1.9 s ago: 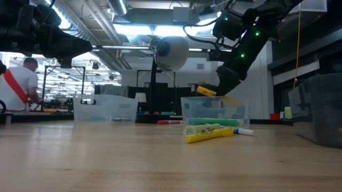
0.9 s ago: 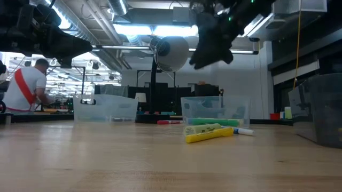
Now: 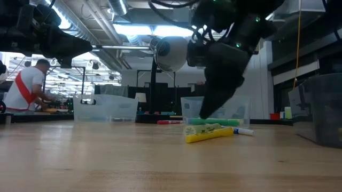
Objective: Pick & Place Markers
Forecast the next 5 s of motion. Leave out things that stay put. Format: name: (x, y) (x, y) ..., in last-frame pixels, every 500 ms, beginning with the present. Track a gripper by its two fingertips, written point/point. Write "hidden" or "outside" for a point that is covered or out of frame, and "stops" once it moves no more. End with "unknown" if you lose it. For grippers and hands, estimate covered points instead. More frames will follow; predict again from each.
slim bright yellow marker: (210, 135) (210, 135) (210, 135) (211, 135) (213, 135) (210, 134) (205, 133) (200, 134) stops
thick pale yellow highlighter: (203, 130) (201, 130) (202, 130) (202, 130) (196, 130) (181, 129) (155, 127) (132, 125) (115, 123) (102, 122) (95, 122)
robot's right gripper: (197, 115)/(198, 117) (202, 121)/(199, 122) (214, 114)/(205, 113) (218, 119)/(208, 117) (221, 138)/(211, 135) (210, 137)/(209, 136) (202, 126)/(201, 126) (189, 94)/(189, 95) (190, 95)/(189, 95) (190, 95)/(189, 95) (191, 94)/(186, 96)

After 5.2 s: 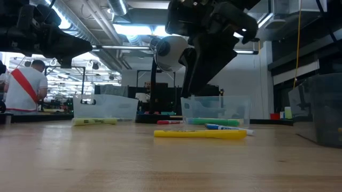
slim bright yellow marker: (200, 134) (200, 134) (201, 132) (203, 130) (202, 111) (209, 79) (224, 47) (239, 25) (255, 12) (271, 1) (298, 6)
robot's right gripper: (185, 92)/(180, 95) (187, 120)/(184, 120) (191, 142)/(189, 140) (191, 140)/(190, 140) (191, 109)/(190, 109) (205, 86)/(204, 87) (216, 43)/(215, 45) (236, 31)/(235, 32) (261, 12)/(261, 13) outside/(280, 0) (329, 3)/(328, 5)

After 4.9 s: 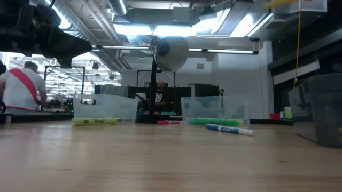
slim bright yellow marker: (289, 1) (336, 30) (338, 66) (337, 100) (337, 137) stops
robot's right gripper: outside outside outside outside outside (290, 71)/(289, 75) outside/(248, 10) outside/(256, 3) (287, 9)/(275, 17) (296, 15)/(285, 20) (296, 25)/(285, 29)

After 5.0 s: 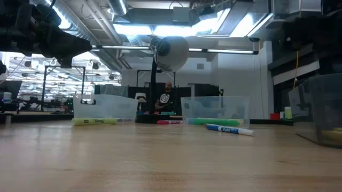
thick pale yellow highlighter: (95, 122) (95, 122) (95, 122) (95, 122) (95, 122) (95, 122) (95, 122) (95, 122) (92, 122) (87, 122) (80, 122)
robot's left gripper: (92, 48)/(90, 45) (93, 39)/(91, 34) (94, 40)/(92, 35) (95, 66)/(94, 62) (98, 89)/(98, 87) (93, 105)/(95, 105) (94, 110)/(96, 110) (88, 122)/(91, 123) (88, 124)/(90, 125) (96, 115)/(95, 117) (86, 124)/(84, 126)
robot's right gripper: (296, 25)/(285, 29) (281, 50)/(274, 51) stops

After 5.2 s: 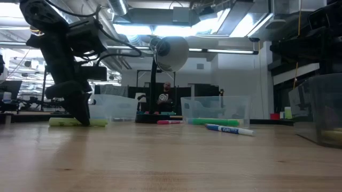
thick pale yellow highlighter: (78, 122) (81, 123) (115, 96) (150, 63) (156, 45) (161, 39) (186, 43) (206, 52) (212, 63) (209, 69) (211, 71)
robot's left gripper: (84, 128)/(82, 129) (86, 129)/(86, 130) (129, 102)/(130, 100) (157, 63)/(158, 61) (163, 42)/(164, 39) (167, 35)/(168, 33) (191, 39)/(193, 37) (213, 48)/(215, 48) (220, 61)/(221, 63) (215, 67)/(215, 69) (217, 61)/(218, 64)

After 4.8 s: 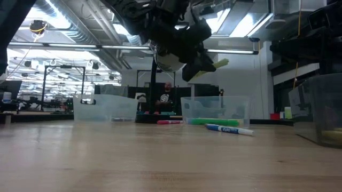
thick pale yellow highlighter: (208, 69) (215, 73) (215, 83) (215, 89) (214, 99) (212, 114) (212, 121) stops
robot's left gripper: (214, 66)/(215, 69) (222, 70)/(222, 73) (225, 81)/(225, 84) (220, 89)/(220, 91) (219, 102)/(219, 104) (220, 101)/(219, 103) (217, 97)/(217, 102) (215, 85)/(213, 91) (192, 67)/(192, 71) (148, 98)/(147, 102) (139, 90)/(140, 96)

